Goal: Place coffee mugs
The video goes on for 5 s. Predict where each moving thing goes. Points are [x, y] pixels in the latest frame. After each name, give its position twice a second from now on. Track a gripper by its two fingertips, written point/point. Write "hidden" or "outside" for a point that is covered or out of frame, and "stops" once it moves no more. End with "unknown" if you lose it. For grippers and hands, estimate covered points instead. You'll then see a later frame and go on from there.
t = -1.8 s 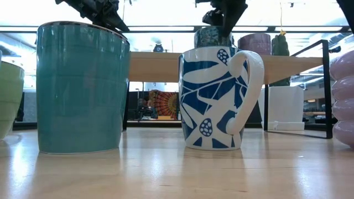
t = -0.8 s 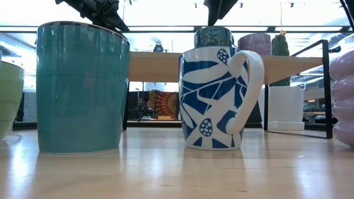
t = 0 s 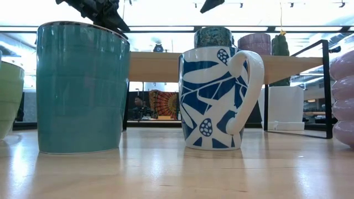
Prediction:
robot's left gripper: [128, 41]/[130, 34] [135, 36]/[136, 29] [137, 36]/[138, 28] [146, 34]/[147, 26] [146, 40]/[147, 31] [128, 38]/[125, 27] [100, 35]/[94, 21] [16, 19]/outside outside outside outside
robot's right gripper: [206, 4]/[202, 11] outside/[212, 0] outside outside/[218, 6] outside/[219, 8] outside/[224, 2] outside outside outside stops

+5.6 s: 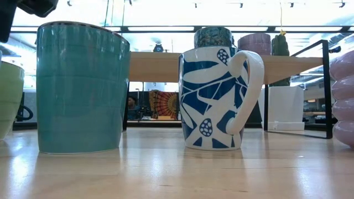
light green mug: [4, 99] [4, 99] [4, 99] [10, 101] [12, 76] [15, 50] [46, 33] [84, 18] [122, 13] [154, 28] [158, 33]
robot's left gripper: outside/[7, 48] outside/[10, 78] [0, 95]/[5, 94] [1, 95]/[1, 95] outside outside [46, 12]/[45, 11] [72, 12]/[70, 11] outside [157, 22]/[156, 21] [156, 31]/[155, 30]
robot's right gripper: outside outside outside outside outside outside outside/[228, 5] outside/[229, 6] outside/[225, 3] stops

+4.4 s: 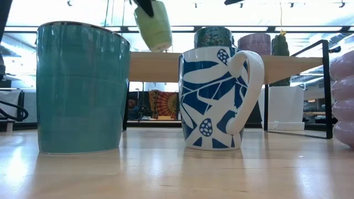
light green mug: [153, 27] [158, 33] [162, 37] [166, 41] [168, 44] [172, 44] stops
robot's left gripper: [153, 21]/[153, 20] [156, 28]/[156, 28] [158, 33]/[158, 32] [164, 40]/[163, 39] [164, 47]/[163, 47] [169, 47]/[167, 44] [173, 46]/[167, 41] [172, 44]/[167, 39] [176, 11]/[172, 5] [156, 2]/outside [134, 21]/[131, 14]
robot's right gripper: outside/[225, 4] outside/[225, 5] outside/[227, 7] outside/[226, 6] outside/[226, 6] outside/[226, 6] outside/[227, 7] outside/[227, 7] outside/[227, 7] outside/[225, 5] outside/[210, 1]

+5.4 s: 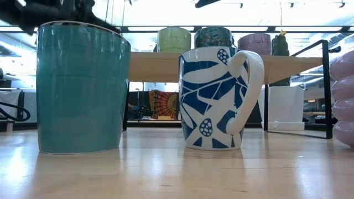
robot's left gripper: [124, 39]/[122, 33] [121, 53]/[119, 49] [121, 56]/[118, 52] stops
robot's right gripper: outside/[198, 6] outside/[176, 4] [172, 11]/[180, 18] [185, 23]/[191, 27] [204, 24]/[208, 26] [211, 23]/[215, 25] [204, 16]/[208, 20] [211, 27]/[214, 30] [214, 38]/[214, 42] [214, 39]/[214, 41] [212, 34]/[211, 36]

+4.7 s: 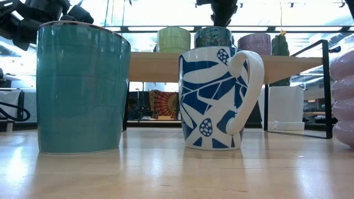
dark teal floral mug: [213, 44] [213, 44] [213, 44] [213, 44] [213, 44] [215, 44] [216, 44] [216, 44] [216, 44] [219, 44] [222, 44]
robot's right gripper: [214, 38]/[214, 40] [209, 24]/[209, 27] [199, 21]/[199, 24] [205, 29]/[205, 32] [208, 42]/[208, 44] [215, 54]/[215, 57] [216, 54]/[215, 56] [216, 54]/[215, 57] [217, 48]/[217, 51] [223, 55]/[222, 58] [223, 55]/[222, 58]

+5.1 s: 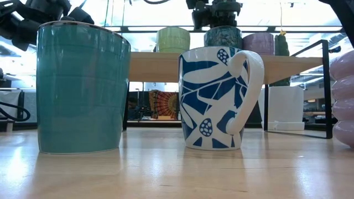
robot's right gripper: [222, 54]/[221, 57] [218, 42]/[217, 45] [217, 20]/[217, 24] outside/[189, 2] [166, 14]/[166, 17] [158, 14]/[158, 18] [161, 24]/[162, 28] [160, 23]/[161, 27] [173, 39]/[173, 42] stops

